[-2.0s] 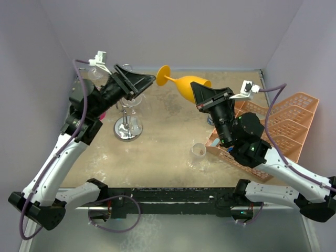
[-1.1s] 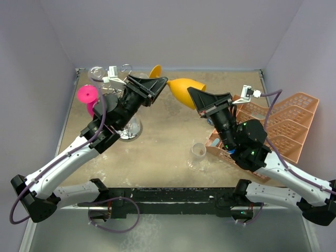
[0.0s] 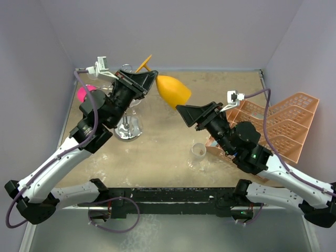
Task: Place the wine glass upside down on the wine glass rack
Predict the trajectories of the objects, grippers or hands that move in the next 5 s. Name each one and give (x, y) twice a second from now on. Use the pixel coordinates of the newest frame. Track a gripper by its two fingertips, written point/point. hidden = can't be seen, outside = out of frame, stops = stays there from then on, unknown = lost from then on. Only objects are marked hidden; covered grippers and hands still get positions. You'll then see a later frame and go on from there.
orange wine glass: (169, 88) (160, 99) (159, 99) (159, 96) (160, 94) (167, 87) (176, 90) (176, 92) (175, 85) (173, 69) (155, 55)
robot's left gripper: (155, 72)/(156, 72) (156, 86)/(157, 86) (160, 89)/(160, 89) (160, 89)/(161, 90) (161, 91)/(162, 92) (158, 96)/(162, 100) (159, 95)/(162, 95) (166, 93)/(168, 92) (170, 88)/(170, 87) (167, 58)/(167, 58) (156, 44)/(156, 44)
robot's right gripper: (178, 105)/(185, 105) (187, 100)/(194, 99) (173, 86)/(179, 88) (164, 90)/(168, 91) (163, 88)/(163, 88) (173, 85)/(173, 85) (181, 92)/(181, 92) (179, 94)/(179, 94) (178, 93)/(179, 94) (187, 98)/(191, 101) (189, 98)/(193, 101)

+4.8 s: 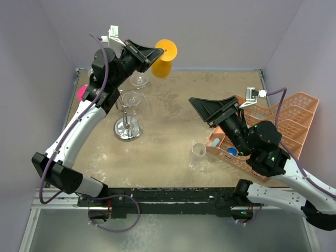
orange wine glass: (164, 58) (138, 48) (123, 53) (119, 65) (117, 71) (120, 74) (126, 72) stops
robot's left gripper: (161, 50)/(162, 50) (136, 38)/(136, 38) (122, 43)/(122, 43) (118, 57)/(119, 57) (117, 62)/(117, 62) (120, 65)/(120, 65) (122, 63)/(122, 63) (123, 64)/(123, 64) (121, 65)/(121, 65) (119, 64)/(119, 63) (124, 62)/(124, 62)
robot's right gripper: (190, 98)/(194, 101) (188, 99)/(192, 102) (185, 101)/(190, 104) (185, 102)/(189, 105) (183, 102)/(187, 105) stops

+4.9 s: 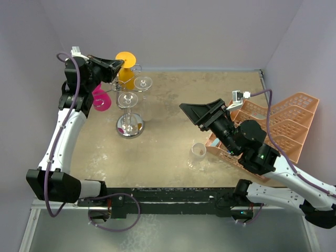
orange wine glass: (126, 71) (127, 72) (129, 73) (130, 74) (131, 74) (133, 74) (134, 73) (133, 75) (134, 75) (136, 76) (137, 78)
robot's left gripper: (122, 62)/(122, 61) (127, 64)/(127, 64) (128, 66)/(129, 66) (130, 67)/(130, 67) (131, 67)/(131, 67) (131, 67)/(132, 67) (133, 65)/(133, 65) (131, 67)/(131, 67) (133, 66)/(134, 65) stops

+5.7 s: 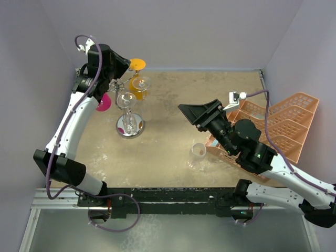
clear wine glass: (197, 155) (197, 155) (197, 155) (197, 155) (197, 155) (197, 155) (193, 148) (202, 116) (206, 94) (199, 91) (190, 93)
robot's left gripper: (126, 65)/(128, 62) (116, 60)/(120, 57) (104, 58)/(110, 54) (77, 100)/(90, 97) (74, 123)/(86, 118) (77, 120)/(90, 117) (84, 111)/(96, 109) (112, 88)/(119, 84) (127, 68)/(126, 64) (168, 85)/(169, 80) (169, 86)/(171, 80)
robot's right gripper: (180, 105)/(185, 108) (180, 109)/(185, 112) (183, 117)/(192, 120) (187, 133)/(199, 133) (189, 146)/(198, 146) (191, 149)/(192, 149) (194, 142)/(194, 142) (207, 111)/(207, 111) (216, 100)/(216, 100) (207, 95)/(207, 95) (200, 99)/(200, 99)

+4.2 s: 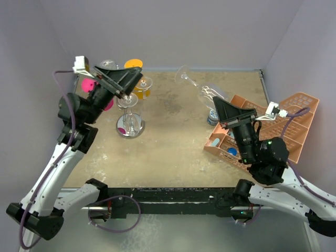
clear wine glass: (204, 91) (194, 91) (186, 94) (171, 97) (166, 97) (154, 98) (144, 109) (136, 117) (131, 121) (131, 125) (132, 127)
robot's left gripper: (141, 73)/(140, 68) (170, 86)/(172, 80) (163, 86)/(164, 81) (154, 83)/(154, 81) (151, 78)/(151, 77) (143, 74)/(143, 74) (143, 87)/(144, 87) (136, 103)/(137, 104) (132, 111)/(133, 112) (133, 114)/(134, 115) (136, 117)/(137, 118)
robot's right gripper: (214, 96)/(214, 96) (205, 96)/(205, 96) (197, 101)/(197, 101) (182, 106)/(182, 106) (178, 108)/(178, 108) (175, 120)/(179, 115) (178, 115)/(185, 106) (154, 109)/(160, 104) (142, 109)/(146, 109) (140, 110)/(142, 110) (139, 109)/(142, 110)

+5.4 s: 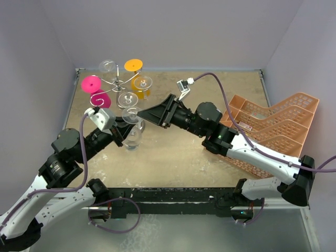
clear wine glass: (132, 129) (129, 125) (126, 126) (126, 129) (126, 129) (126, 129) (126, 129) (126, 129) (115, 132) (109, 125) (107, 115)
robot's left gripper: (137, 118)/(138, 119) (130, 120)/(134, 124) (113, 128)/(119, 133) (109, 123)/(113, 121) (116, 123)/(120, 120) (113, 124)/(118, 120) (114, 123)/(118, 119) (121, 124)/(123, 122) (121, 123)/(121, 123) (96, 116)/(96, 116) (104, 102)/(105, 102)
robot's right gripper: (138, 113)/(140, 114) (134, 119)/(134, 119) (131, 123)/(131, 123) (130, 126)/(130, 126) (130, 128)/(130, 128) (131, 126)/(131, 126) (131, 127)/(131, 127) (131, 127)/(131, 127) (129, 126)/(131, 127) (139, 121)/(141, 123) (142, 120)/(145, 122)

